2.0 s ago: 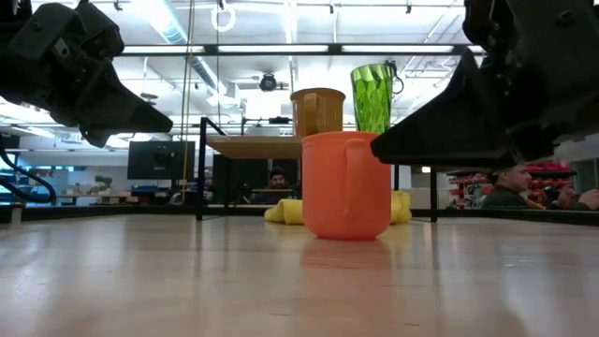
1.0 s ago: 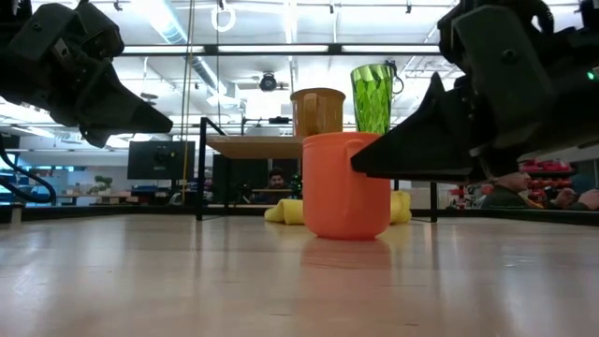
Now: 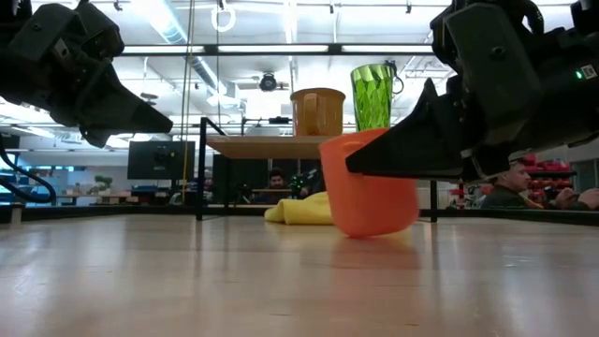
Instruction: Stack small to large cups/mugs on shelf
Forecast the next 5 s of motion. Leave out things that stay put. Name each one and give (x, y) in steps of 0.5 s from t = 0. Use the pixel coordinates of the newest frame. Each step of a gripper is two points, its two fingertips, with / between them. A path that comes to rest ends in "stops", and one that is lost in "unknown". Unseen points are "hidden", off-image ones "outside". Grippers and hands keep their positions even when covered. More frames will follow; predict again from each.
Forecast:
orange plastic mug: (368, 183) (361, 162) (338, 114) (294, 75) (259, 47) (265, 64) (271, 82) (273, 97) (260, 102) (248, 107) (244, 109)
brown ceramic mug: (317, 113) (317, 113) (317, 113) (317, 113) (317, 113) (318, 113) (318, 113) (317, 113) (312, 113) (307, 112) (305, 113)
robot's left gripper: (171, 127)/(171, 126) (171, 127)/(171, 126) (171, 127)/(171, 126) (170, 130)/(170, 129) (170, 130)/(170, 130) (168, 134)/(168, 133) stops
robot's right gripper: (353, 164)/(354, 165) (351, 139)/(351, 139) (328, 70)/(329, 70) outside (247, 15)/(247, 16) (244, 41)/(244, 42) (256, 55)/(256, 55) (258, 67)/(258, 68) (228, 83)/(228, 84) (224, 87)/(225, 87) (230, 91)/(230, 91)

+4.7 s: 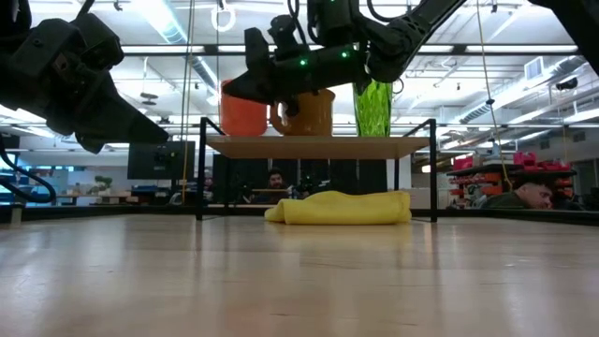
robot's left gripper: (167, 138)/(167, 137) (167, 138)/(167, 137) (167, 138)/(167, 137) (166, 139)/(166, 138) (164, 145)/(164, 144) (189, 127)/(189, 126) (227, 122)/(228, 122) (233, 121)/(234, 121) (236, 121)/(236, 121) (233, 129)/(234, 129) (234, 128)/(235, 127)
robot's right gripper: (226, 89)/(227, 89) (230, 91)/(231, 92) (228, 87)/(233, 92) (226, 85)/(232, 90) (251, 62)/(256, 66) (279, 69)/(279, 69) (300, 92)/(300, 92) (305, 101)/(305, 101) (307, 104)/(307, 104) (303, 101)/(303, 101) (306, 51)/(307, 51)

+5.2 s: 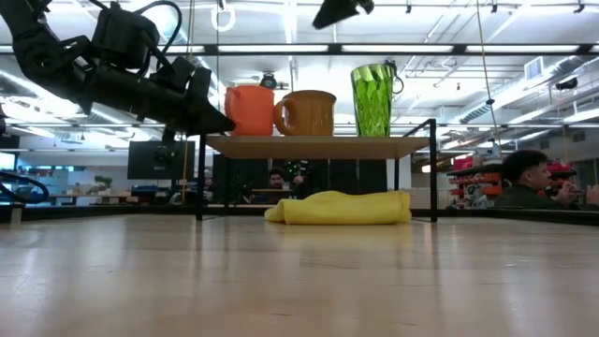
brown ceramic mug: (307, 114) (307, 114) (307, 114) (307, 114) (307, 114) (307, 114) (314, 114) (316, 113) (321, 113) stops
robot's right gripper: (314, 27)/(316, 28) (325, 39)/(328, 41) (315, 65)/(317, 67) (309, 78)/(311, 79) (310, 85)/(312, 86) (310, 92)/(312, 93) (318, 94)/(318, 95) (321, 95)/(321, 95) (328, 90)/(328, 90) stops

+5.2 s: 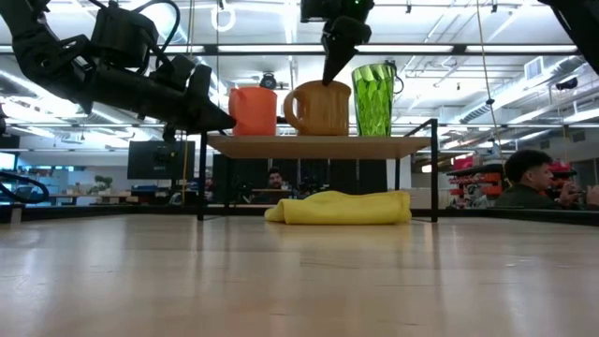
robot's left gripper: (234, 124)/(236, 123) (233, 125)/(236, 122) (232, 125)/(237, 121) (233, 125)/(239, 119) (234, 125)/(240, 119) (237, 120)/(241, 114) stops
robot's right gripper: (326, 83)/(326, 83) (325, 82)/(325, 82) (328, 83)/(328, 82) (329, 82)/(330, 81) (332, 73)/(333, 72) (367, 23)/(368, 23) (373, 103)/(374, 103) (333, 110)/(333, 110) (296, 99)/(298, 100) (298, 102)/(301, 103) (301, 104)/(301, 104)

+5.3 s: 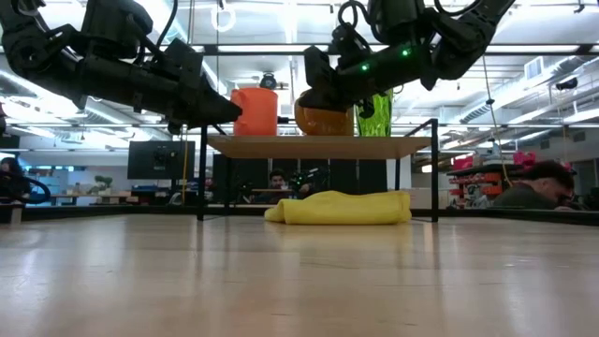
robot's right gripper: (300, 103)/(300, 103) (303, 113)/(303, 113) (313, 117)/(318, 117) (308, 112)/(315, 113) (302, 108)/(309, 110) (303, 107)/(310, 109) (326, 96)/(333, 96) (364, 48)/(364, 48) (353, 101)/(353, 101) (350, 112)/(350, 112) (346, 109)/(346, 109)

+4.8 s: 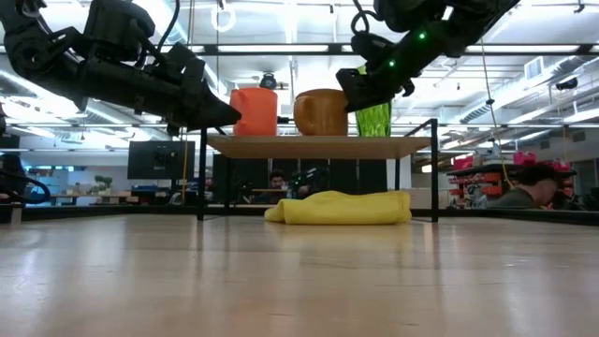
robot's left gripper: (237, 120)/(241, 116) (229, 124)/(234, 121) (229, 121)/(234, 118) (220, 123)/(226, 121) (222, 115)/(227, 113) (228, 105)/(232, 104) (232, 107)/(237, 106) (225, 115)/(229, 114) (223, 122)/(226, 121) (221, 127)/(224, 127) (221, 127)/(224, 127)
robot's right gripper: (347, 110)/(347, 110) (344, 96)/(345, 96) (348, 102)/(348, 102) (351, 108)/(351, 108) (351, 108)/(351, 108) (350, 109)/(350, 109) (351, 110)/(351, 110) (326, 39)/(326, 39) (293, 42)/(293, 42) (286, 63)/(286, 63) (284, 84)/(284, 84)

